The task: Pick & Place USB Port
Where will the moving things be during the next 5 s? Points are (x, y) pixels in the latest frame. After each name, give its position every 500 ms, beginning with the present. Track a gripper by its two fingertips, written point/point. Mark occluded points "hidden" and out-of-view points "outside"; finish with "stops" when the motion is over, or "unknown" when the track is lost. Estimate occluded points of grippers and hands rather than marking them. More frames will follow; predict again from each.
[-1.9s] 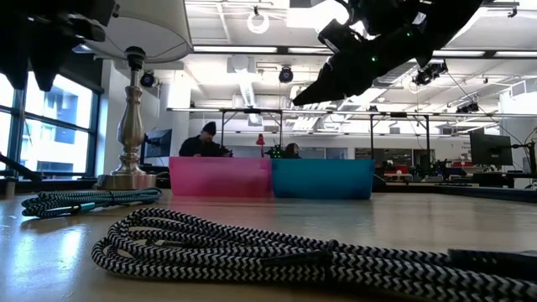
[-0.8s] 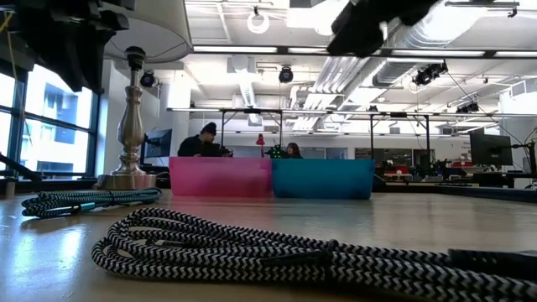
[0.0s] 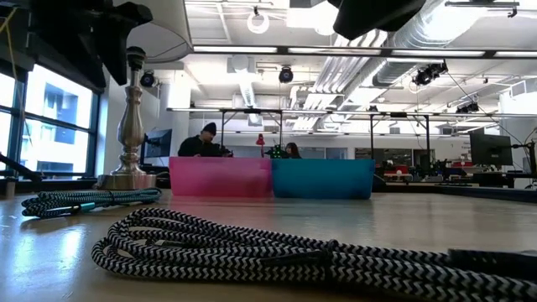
black and white braided cable: (315, 254) (315, 254) (315, 254) (311, 255) (321, 250) (315, 158) (312, 71) (317, 112) (324, 184) stops
robot's left gripper: (124, 83)/(106, 86) (114, 86)/(93, 87) (107, 87)/(84, 87) (111, 86)/(89, 87) (115, 85)/(93, 86) (141, 77)/(126, 83) (159, 102)/(149, 109) (156, 115)/(144, 122) (105, 121)/(85, 120) outside outside
robot's right gripper: outside/(346, 25) (434, 106)/(388, 145) (516, 141)/(429, 179) outside/(464, 271) (415, 266)/(411, 263) (358, 152)/(358, 152) (333, 70)/(333, 70) (332, 105)/(334, 105) (330, 104)/(337, 101) (329, 100)/(336, 96) (328, 93)/(333, 90)

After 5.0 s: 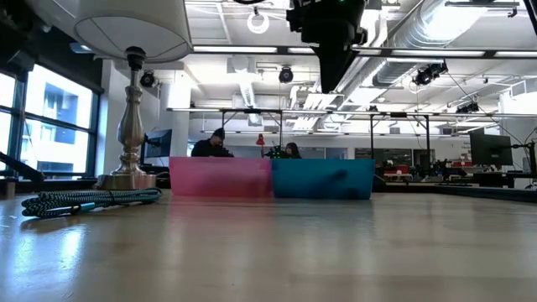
beige coiled cable: hidden hidden hidden hidden hidden hidden (124, 18) (189, 59) (221, 107) (240, 148) hidden
robot's left gripper: outside outside outside outside outside outside outside (205, 39)/(205, 40) (220, 117)/(219, 118) (226, 119)/(225, 125) (199, 127)/(188, 125)
robot's right gripper: (328, 93)/(333, 90) (327, 87)/(332, 84) (328, 83)/(332, 80) (328, 82)/(332, 80) (328, 76)/(331, 74) (353, 67)/(353, 65) (383, 55)/(381, 50) (380, 42)/(379, 37) stops

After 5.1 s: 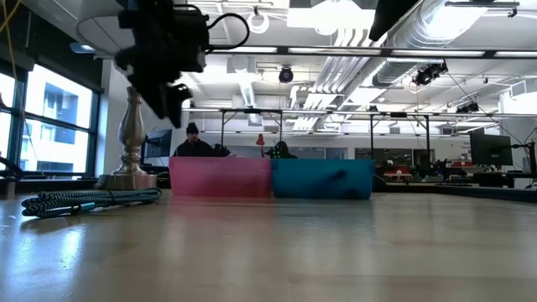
teal braided cable: (91, 202) (91, 202) (91, 202) (91, 202) (91, 202) (124, 122) (158, 41) hidden hidden hidden hidden
robot's left gripper: (181, 127)/(166, 120) (130, 116)/(82, 99) (143, 94)/(85, 102) (121, 153)/(65, 156) (130, 205)/(77, 205) (138, 211)/(133, 211) (170, 77)/(168, 78) outside outside outside outside
robot's right gripper: (377, 40)/(378, 35) (376, 40)/(378, 35) (382, 43)/(383, 40) (380, 43)/(380, 42) (370, 43)/(371, 43) (366, 42)/(368, 42) (368, 42)/(368, 42) (322, 4)/(322, 1) outside outside outside

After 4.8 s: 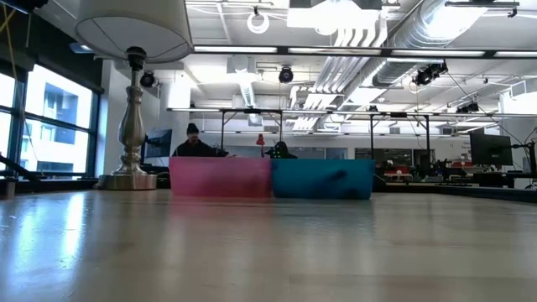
teal braided cable: hidden hidden hidden hidden (307, 76) (310, 99) (319, 139) (334, 186) stops
robot's left gripper: outside outside outside outside outside outside outside outside outside outside (110, 30)/(110, 30)
robot's right gripper: outside outside outside outside (299, 41)/(300, 40) (305, 100)/(306, 100) (312, 130)/(317, 129) (335, 108)/(338, 107) (386, 20)/(386, 20) outside outside

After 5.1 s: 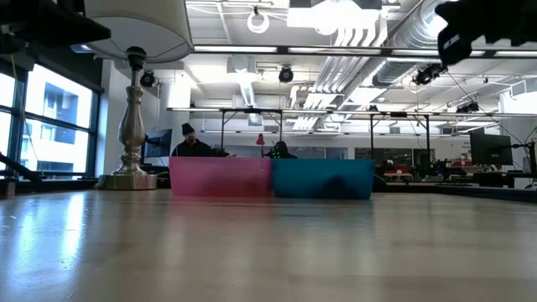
robot's left gripper: (110, 33)/(110, 33) (115, 58)/(115, 58) (120, 79)/(120, 79) (113, 73)/(113, 73) (106, 65)/(106, 65) (124, 75)/(124, 75) (131, 78)/(131, 78) (139, 87)/(139, 87) (138, 80)/(138, 80) stops
robot's right gripper: (438, 3)/(438, 3) (427, 56)/(427, 56) (414, 72)/(414, 72) (411, 79)/(411, 79) (411, 79)/(411, 79) (411, 79)/(411, 79) (408, 81)/(408, 81) (407, 83)/(407, 83) (404, 82)/(404, 82) (404, 86)/(404, 86) (404, 86)/(404, 86)

